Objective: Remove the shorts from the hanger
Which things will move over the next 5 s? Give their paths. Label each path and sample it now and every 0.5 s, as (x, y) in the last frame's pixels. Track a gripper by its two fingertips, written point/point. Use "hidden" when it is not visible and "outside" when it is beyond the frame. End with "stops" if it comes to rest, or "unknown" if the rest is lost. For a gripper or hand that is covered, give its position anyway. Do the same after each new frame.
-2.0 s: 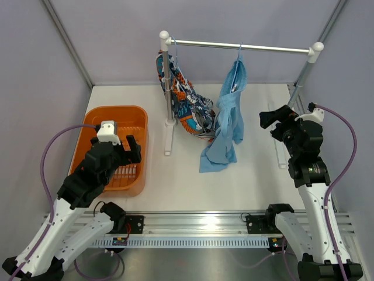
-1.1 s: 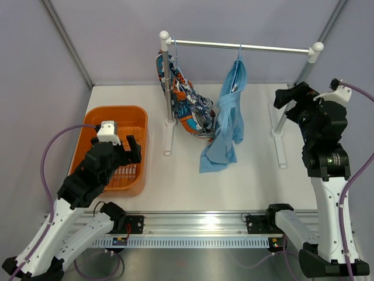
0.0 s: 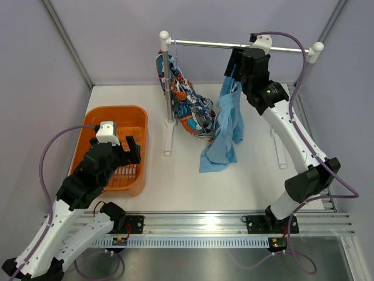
light blue shorts: (225, 122) (226, 121) (227, 122) (232, 121) (240, 134) (253, 170) (254, 174) (254, 175) (255, 173) (258, 169) (256, 176)
orange and navy patterned shorts: (187, 101) (187, 101) (187, 101) (188, 102) (190, 104) (192, 107) stops
blue wire hanger: (236, 79) (237, 78) (239, 78) (245, 80) (256, 101) (264, 132) (265, 137) (265, 138) (266, 136) (267, 131) (264, 124)
robot's left gripper: (116, 147)/(139, 146) (116, 147)/(139, 146) (116, 147)/(139, 146) (117, 147)/(140, 146) (128, 140)/(151, 141) (193, 126)/(215, 134) (230, 122)/(251, 131) (236, 123)/(250, 128) (236, 115)/(236, 115) (235, 101)/(235, 101) (232, 118)/(233, 118)
robot's right gripper: (231, 65)/(249, 68) (237, 64)/(239, 65) (240, 66)/(241, 66) (249, 64)/(249, 64) (256, 84)/(257, 84) (264, 117)/(264, 117) (263, 122)/(264, 123) (262, 122)/(263, 122) (262, 125)/(263, 125) (266, 125)/(267, 125) (270, 123)/(270, 123)

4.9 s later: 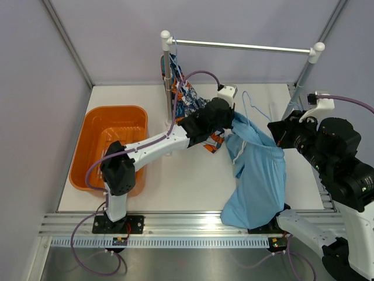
light blue shorts: (257, 173) (249, 199) (219, 172) (129, 118) (92, 124) (125, 137) (123, 143) (122, 150) (120, 156) stops
blue wire hanger: (265, 124) (259, 125) (264, 116) (267, 113) (267, 116) (265, 118) (262, 120) (261, 121) (257, 123) (251, 121) (244, 105)
robot's left gripper: (232, 115)/(233, 115) (252, 173)/(252, 173) (217, 153)/(217, 153) (70, 25)/(70, 25) (87, 73)/(87, 73) (99, 85)/(100, 85) (97, 97)/(97, 97) (93, 118)/(96, 115) (104, 125)/(116, 112) (135, 125)/(151, 121) (137, 125)/(153, 123)
robot's right gripper: (270, 124)/(270, 124) (261, 110)/(261, 110) (271, 89)/(271, 90) (273, 91)/(274, 91) (272, 95)/(273, 95) (269, 96)/(269, 96) (265, 98)/(265, 98) (264, 99)/(265, 99) (259, 101)/(259, 101) (247, 99)/(248, 99) (239, 82)/(239, 82)

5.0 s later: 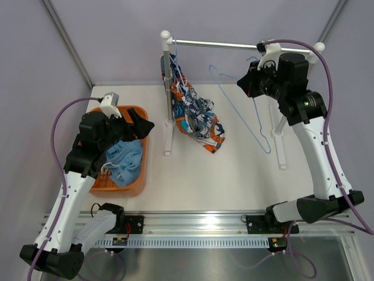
blue wire hanger: (244, 104) (241, 93) (241, 88) (244, 88) (245, 80) (248, 87) (243, 85) (246, 86) (246, 83) (248, 83) (244, 83)
robot's left gripper: (137, 125)/(153, 123) (138, 127)/(154, 125) (139, 127)/(155, 126) (140, 129)/(156, 127) (140, 129)/(156, 127) (140, 129)/(156, 127) (140, 129)/(156, 127) (140, 129)/(156, 128) (141, 131)/(157, 129) stops
robot's right gripper: (239, 82)/(239, 82) (237, 67)/(238, 67) (239, 66)/(239, 66) (242, 67)/(243, 67) (242, 73)/(249, 72) (254, 69)/(268, 70) (222, 71)/(238, 70) (180, 80)/(196, 76) (173, 71)/(188, 68) (172, 68)/(184, 65) (174, 63)/(184, 62)

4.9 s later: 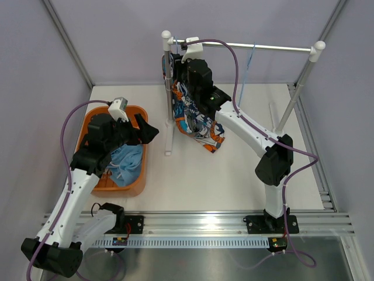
orange and navy patterned shorts: (192, 107) (193, 106) (198, 98) (205, 115) (217, 138) (222, 149) (224, 155) (226, 157) (229, 161) (231, 187) (206, 139)
blue wire hanger: (178, 72) (181, 70) (190, 61) (200, 79) (208, 103) (214, 114) (218, 119) (221, 119) (225, 116) (221, 107) (231, 93)
robot's left gripper: (142, 131)/(158, 130) (142, 131)/(158, 130) (142, 131)/(158, 130) (144, 132)/(160, 131) (169, 124)/(186, 125) (190, 113)/(207, 111) (194, 111)/(197, 110) (190, 104)/(190, 104) (197, 119)/(198, 119) (226, 167)/(226, 167) (163, 73)/(163, 73)
robot's right gripper: (174, 64)/(184, 62) (179, 62)/(179, 62) (188, 54)/(188, 54) (199, 65)/(199, 65) (208, 90)/(208, 90) (213, 108)/(213, 108) (217, 109)/(217, 109) (221, 114)/(221, 114) (228, 108)/(228, 108) (219, 90)/(219, 90) (232, 74)/(232, 74)

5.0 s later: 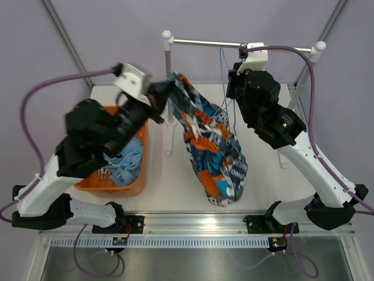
orange and navy patterned shorts: (211, 140) (139, 116) (109, 121) (120, 146) stops
blue wire hanger: (231, 92) (234, 106) (236, 116) (239, 123) (238, 131) (217, 109) (213, 88) (210, 81) (209, 86) (211, 83) (213, 82)
robot's left gripper: (173, 83)/(174, 83) (49, 9)/(49, 9) (103, 67)/(103, 67) (102, 124)/(102, 124) (111, 137)/(117, 122) (110, 112)/(122, 100) (127, 114)/(142, 110) (127, 118)/(143, 115) (129, 119)/(144, 117) (131, 121)/(147, 119) (134, 128)/(151, 128)
robot's right gripper: (232, 74)/(232, 74) (238, 85)/(238, 85) (235, 94)/(235, 94) (238, 100)/(238, 100) (238, 109)/(238, 109) (215, 88)/(215, 88) (210, 68)/(210, 68) (207, 60)/(207, 60) (206, 68)/(206, 68) (200, 75)/(215, 73) (219, 80)/(241, 78)

